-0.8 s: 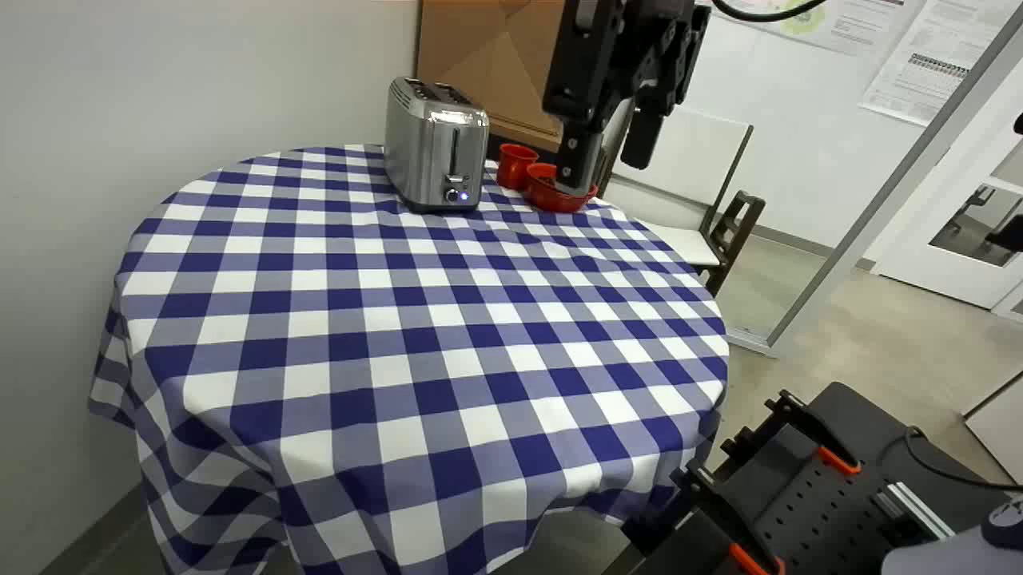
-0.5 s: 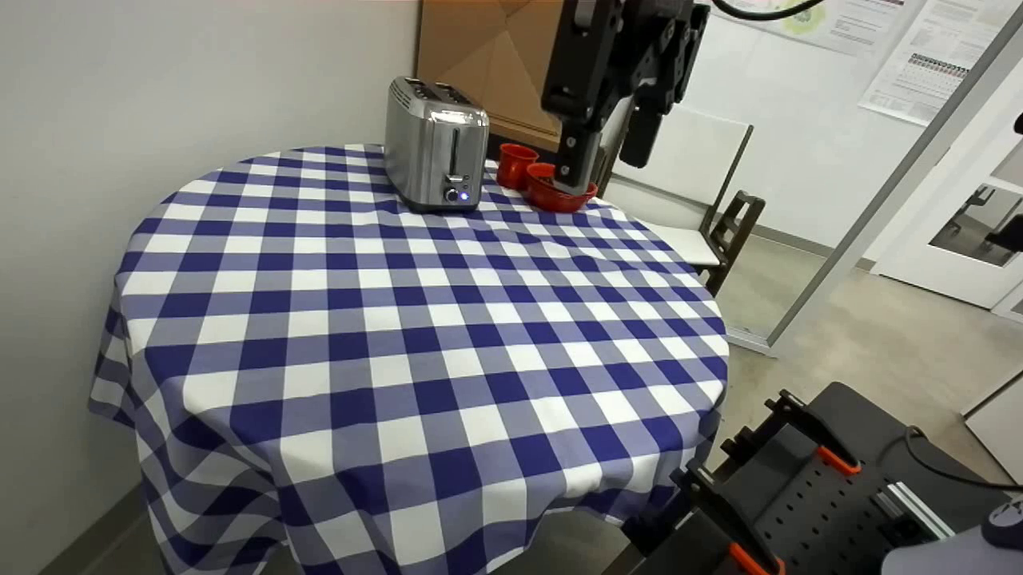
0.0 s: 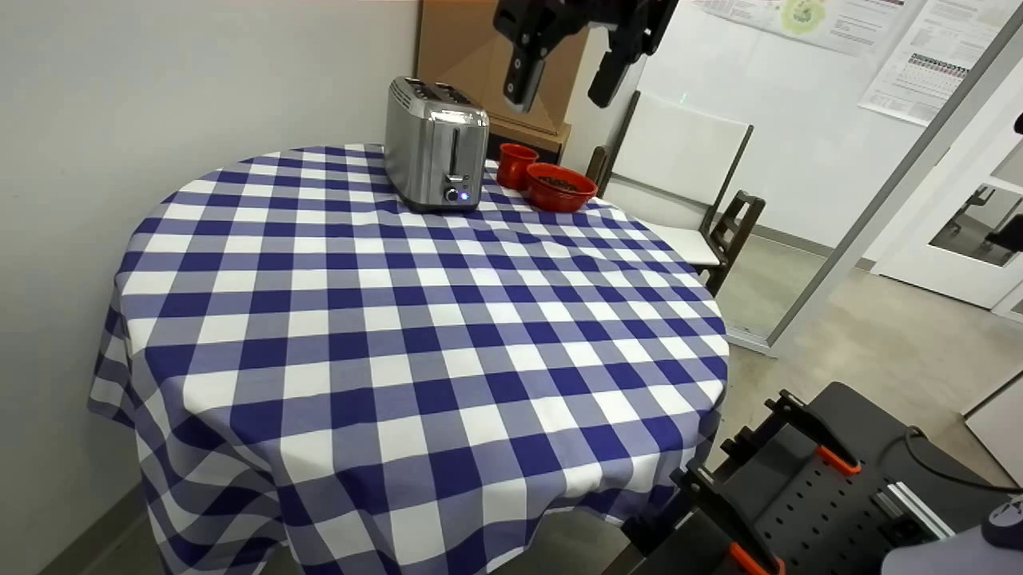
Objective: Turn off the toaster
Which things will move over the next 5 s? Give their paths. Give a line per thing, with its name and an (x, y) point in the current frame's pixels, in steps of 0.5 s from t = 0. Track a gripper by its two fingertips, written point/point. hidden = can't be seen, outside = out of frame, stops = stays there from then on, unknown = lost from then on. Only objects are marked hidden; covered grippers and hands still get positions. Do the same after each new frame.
gripper: (592, 98)/(518, 103) (641, 74)/(580, 79) (615, 116)/(559, 121) (557, 145)/(506, 150) (538, 147)/(493, 159) (518, 150)/(474, 161) (508, 174)/(465, 188) (519, 185)/(477, 200) (521, 186)/(479, 201) (517, 187)/(475, 202) (511, 185)/(470, 200)

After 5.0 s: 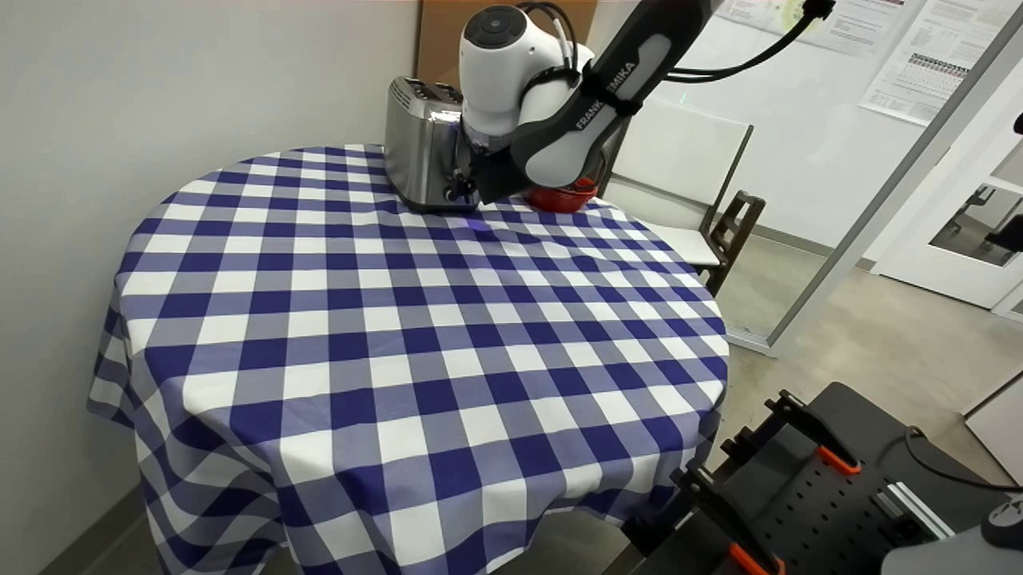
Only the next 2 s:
toaster lever: (456, 179) (456, 179) hidden hidden (459, 144)
gripper: (511, 185)/(470, 200) (509, 183)/(469, 200) (503, 188)/(462, 204) (489, 179)/(440, 184) (554, 168)/(498, 168)

